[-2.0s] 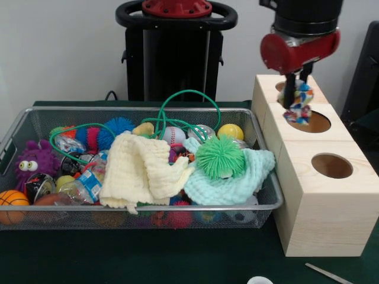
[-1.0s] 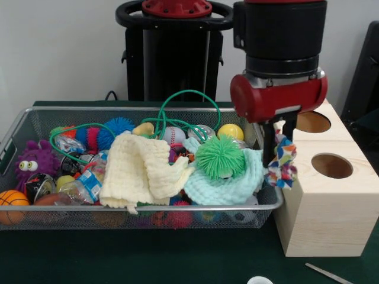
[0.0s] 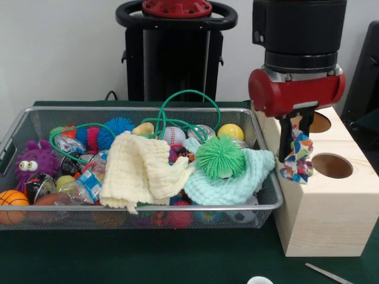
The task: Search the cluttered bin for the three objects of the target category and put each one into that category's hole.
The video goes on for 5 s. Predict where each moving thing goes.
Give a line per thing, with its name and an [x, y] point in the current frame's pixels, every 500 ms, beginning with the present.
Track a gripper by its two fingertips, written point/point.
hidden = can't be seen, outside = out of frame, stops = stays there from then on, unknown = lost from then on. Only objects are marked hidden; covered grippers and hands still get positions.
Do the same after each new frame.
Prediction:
crumpled multicoloured paper: [297, 157] [316, 140] [318, 132] [309, 139] [316, 146] [330, 142] [334, 144] [327, 156] [328, 154] [330, 156] [335, 160]
gripper: [292, 161]/[291, 161] [315, 142]/[315, 142] [315, 133]/[314, 134] [302, 143]/[301, 143] [312, 150]/[311, 150] [327, 144]/[327, 144] [331, 148]/[330, 148] [323, 162]/[317, 163] [331, 158]/[310, 162] [332, 145]/[310, 149] [337, 129]/[314, 133]

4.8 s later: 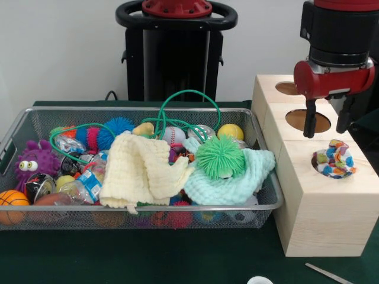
crumpled multicoloured paper: [335, 160] [335, 160] [335, 160] [335, 160] [335, 160] [335, 160] [336, 163] [335, 169] [333, 176] [332, 179] [332, 179]
gripper: [335, 132]/[312, 137] [341, 126]/[318, 130] [333, 126]/[328, 127] [329, 128]/[329, 128] [327, 135]/[327, 135] [321, 148]/[321, 148] [325, 162]/[325, 162] [319, 172]/[319, 172] [320, 174]/[320, 174] [324, 165]/[324, 165] [342, 116]/[342, 116]

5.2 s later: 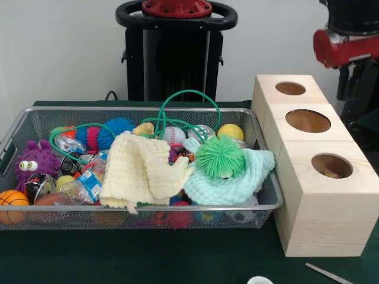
gripper: [345, 99]/[345, 99] [252, 86]/[252, 86] [118, 106]/[118, 106] [98, 137]/[98, 137] [129, 151]/[126, 152] [145, 149]/[119, 158] [151, 151]/[125, 160] [152, 155]/[127, 164] [147, 160]/[124, 169] [152, 155]/[131, 164] [146, 151]/[146, 151]

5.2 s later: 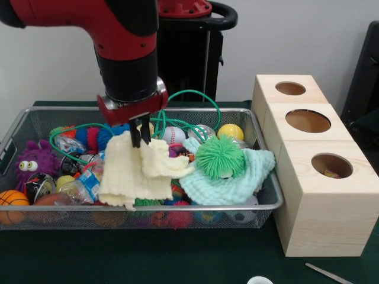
pale yellow cloth: [140, 169] [116, 154] [65, 129] [32, 141] [38, 167] stops
gripper: [141, 147]/[141, 147] [116, 111]/[116, 111] [67, 68]/[67, 68] [16, 67]/[11, 67] [20, 86]/outside [42, 88]/[11, 91] [110, 85]/[83, 90] [198, 103]/[176, 110] [231, 121]/[212, 129] [219, 129]/[199, 137] [202, 131]/[180, 139]

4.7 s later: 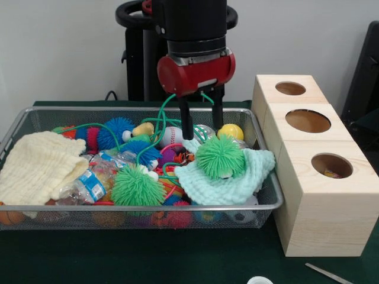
mint green cloth: [224, 173] [224, 173] [224, 173] [224, 173] [224, 173] [224, 173] [224, 173] [224, 173] [224, 173] [216, 167] [191, 153]
green spiky toy with eyes: [220, 157] [220, 157] [220, 157] [220, 157] [220, 157] [220, 157] [220, 157] [220, 157] [220, 157] [220, 159] [213, 166]
gripper: [213, 130]/[193, 138] [193, 133]/[172, 141] [186, 136]/[165, 144] [183, 136]/[163, 144] [183, 138]/[164, 147] [193, 138]/[176, 147] [201, 140]/[185, 150] [199, 140]/[184, 150] [188, 145]/[188, 145] [169, 130]/[169, 130] [142, 92]/[142, 92]

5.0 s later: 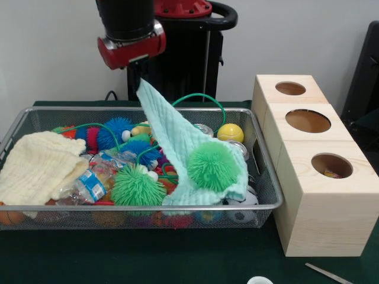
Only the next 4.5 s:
mint green cloth: [191, 153] [171, 146] [127, 135] [69, 148] [52, 142] [59, 143] [104, 152] [144, 158] [138, 163] [112, 157]
green spiky toy with eyes: [213, 166] [212, 167] [210, 168] [210, 163] [201, 159] stops
gripper: [142, 92]/[142, 92] [109, 76]/[109, 76] [48, 69]/[48, 69] [0, 63]/[0, 63] outside [20, 64]/[20, 64] [119, 89]/[119, 89] [146, 99]/[146, 99] [123, 99]/[123, 99] [69, 86]/[69, 86]

